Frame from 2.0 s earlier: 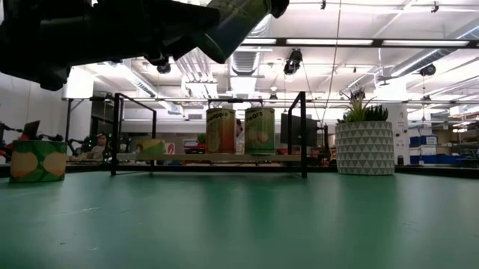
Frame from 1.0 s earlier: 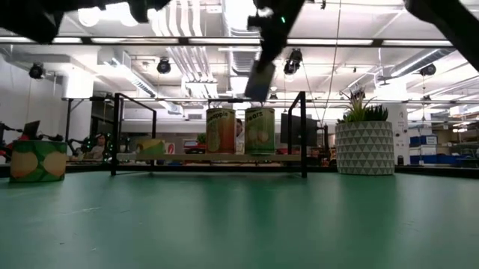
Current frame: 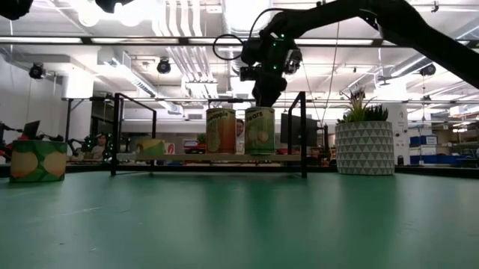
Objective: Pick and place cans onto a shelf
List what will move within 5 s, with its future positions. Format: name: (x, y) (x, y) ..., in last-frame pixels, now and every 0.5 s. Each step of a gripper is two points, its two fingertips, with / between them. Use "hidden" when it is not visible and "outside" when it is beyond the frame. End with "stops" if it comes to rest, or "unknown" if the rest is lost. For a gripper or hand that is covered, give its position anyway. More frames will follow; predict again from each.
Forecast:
robot's right gripper: (255, 118)/(251, 117) (254, 120)/(251, 119) (250, 122)/(248, 121) (249, 93)/(248, 94) (247, 95)/(247, 95) (251, 119)/(251, 119) (248, 112)/(248, 112) (218, 95)/(218, 95) (236, 104)/(236, 104) (251, 118)/(251, 118) (249, 122)/(249, 122)

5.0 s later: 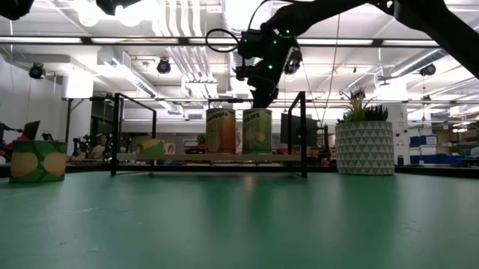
robot's right gripper: (249, 122)/(249, 122) (248, 119)/(248, 119) (228, 104)/(228, 104) (219, 115)/(219, 115) (220, 118)/(220, 118) (219, 111)/(219, 111) (228, 58)/(228, 58) (304, 45)/(304, 45) outside outside outside

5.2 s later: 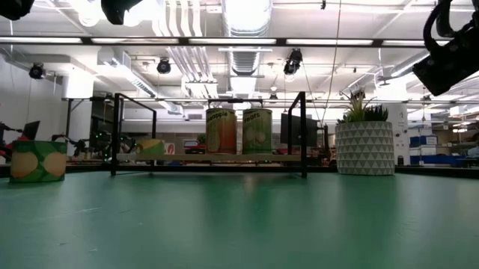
short orange can with circles: hidden (474, 145) (326, 155) (204, 162) (193, 163) (193, 163) (193, 163) (195, 161) (200, 159) (205, 161) (208, 162)
robot's left gripper: outside outside outside outside outside (173, 65)/(165, 44) (197, 121)/(191, 133) (207, 135)/(199, 144) (207, 147)/(200, 154) (215, 133)/(210, 137) (214, 141)/(210, 146)
robot's right gripper: outside outside (269, 152)/(281, 161) (198, 157)/(212, 158) (237, 95)/(239, 100) (263, 29)/(256, 44) outside/(293, 2) outside outside/(303, 1) outside/(304, 3) outside/(305, 5)

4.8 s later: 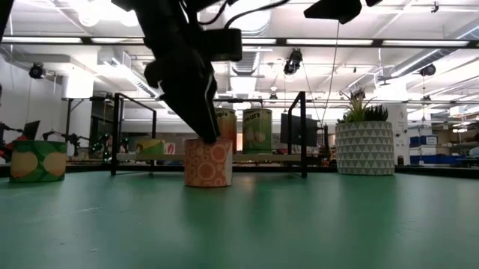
short orange can with circles: (208, 163) (209, 161) (206, 163) (206, 163) (206, 163) (206, 163) (192, 141) (180, 117) (178, 130) (180, 134) (180, 135)
robot's left gripper: (217, 135)/(212, 140) (216, 142)/(212, 146) (218, 140)/(216, 144) (219, 134)/(215, 137) (213, 138)/(209, 143) (211, 151)/(207, 158) (192, 128)/(181, 132) (185, 106)/(183, 112) (183, 120)/(178, 128) (185, 125)/(181, 132) (186, 125)/(181, 132)

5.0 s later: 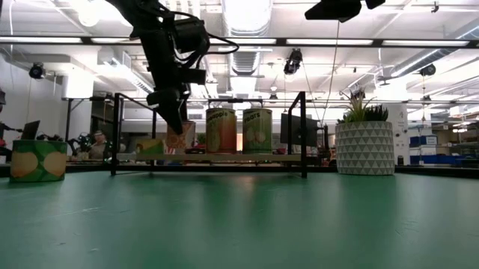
robot's left gripper: (186, 125)/(181, 132) (186, 125)/(180, 133) (184, 120)/(175, 127) (171, 118)/(165, 116) (181, 122)/(181, 122) (175, 114)/(175, 114) (173, 120)/(173, 120) (180, 121)/(180, 121) (172, 117)/(172, 117) (140, 109)/(140, 109) (46, 113)/(47, 113)
robot's right gripper: outside/(305, 6) outside/(305, 6) outside/(305, 6) outside/(304, 2) outside/(299, 8) (239, 27)/(241, 34) (199, 66)/(201, 66) (199, 92)/(199, 92) (225, 70)/(225, 70) (243, 30)/(243, 30) (239, 47)/(239, 47)

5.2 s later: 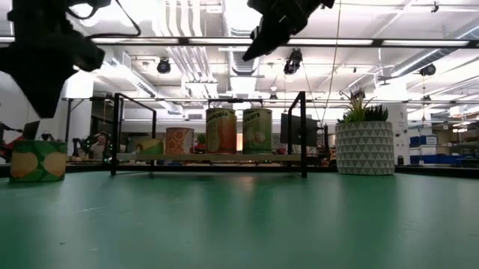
short green can with fruit print: (38, 161) (38, 161) (38, 161) (39, 161) (109, 105) (164, 84) (180, 118) (187, 135) (188, 139) stops
robot's left gripper: (45, 117)/(48, 117) (27, 132)/(55, 134) (29, 147)/(60, 150) (38, 152)/(61, 155) (100, 111)/(118, 106) (168, 66)/(177, 68) (181, 110)/(189, 113) (189, 124)/(196, 127) (190, 133)/(197, 137) stops
robot's right gripper: (240, 55)/(239, 55) (241, 61)/(240, 61) (241, 62)/(241, 62) (243, 68)/(243, 68) (249, 79)/(249, 79) (258, 74)/(257, 74) (276, 50)/(276, 51) (290, 45)/(290, 45) (294, 48)/(294, 49) stops

